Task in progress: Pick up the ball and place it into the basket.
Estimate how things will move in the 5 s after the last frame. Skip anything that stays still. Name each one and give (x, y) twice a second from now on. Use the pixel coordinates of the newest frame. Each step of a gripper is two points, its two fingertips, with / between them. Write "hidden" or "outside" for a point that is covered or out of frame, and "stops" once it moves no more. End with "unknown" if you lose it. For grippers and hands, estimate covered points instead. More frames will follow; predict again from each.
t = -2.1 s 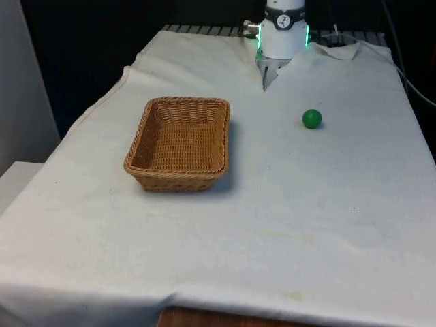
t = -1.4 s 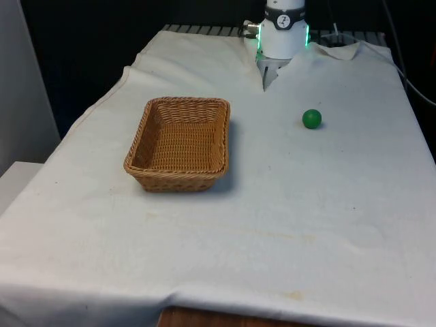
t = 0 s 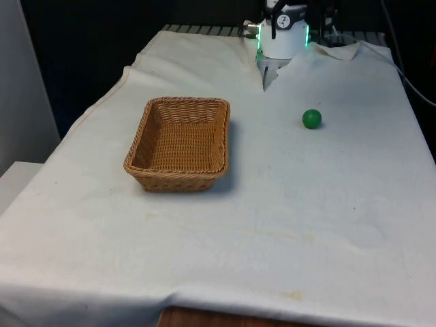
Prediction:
green ball: (312, 119) (312, 119) (312, 119) (312, 119) (312, 119) (312, 119) (312, 119) (311, 119) (313, 114) (320, 101) (325, 90)
black robot gripper: (274, 37)/(322, 36) (274, 55)/(320, 55) (274, 74)/(318, 75) (277, 90)/(319, 91) (281, 100)/(323, 102) (285, 110)/(326, 113) (288, 116)/(329, 120) (293, 119)/(326, 122) (301, 117)/(324, 119) (307, 106)/(332, 106) (312, 95)/(338, 94)

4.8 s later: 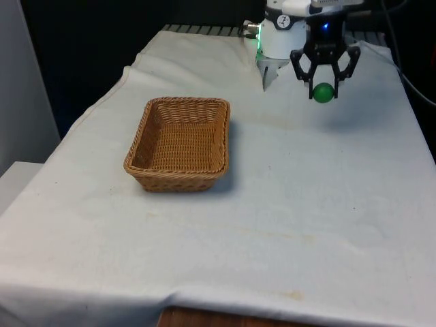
green ball: (324, 93) (326, 85) (325, 81) (307, 87) (279, 95) (252, 102) (224, 109) (197, 115) (180, 126) (178, 139) (170, 141)
black robot gripper: (311, 98)/(336, 97) (313, 91)/(340, 90) (311, 88)/(339, 86) (292, 93)/(321, 92) (265, 100)/(293, 100) (237, 107)/(265, 108) (210, 114)/(237, 116) (184, 118)/(209, 121) (167, 128)/(191, 133) (165, 140)/(189, 145) (158, 137)/(197, 145)

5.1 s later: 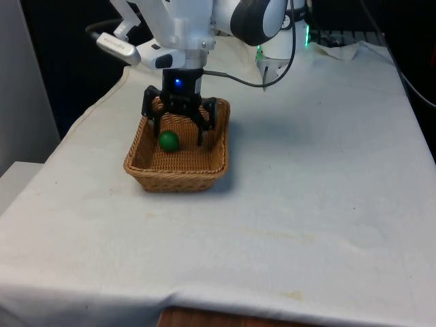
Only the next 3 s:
black robot gripper: (156, 136)/(200, 144) (158, 125)/(203, 132) (170, 105)/(217, 111) (194, 88)/(243, 94) (221, 80)/(271, 86) (247, 68)/(299, 74) (257, 52)/(311, 56)

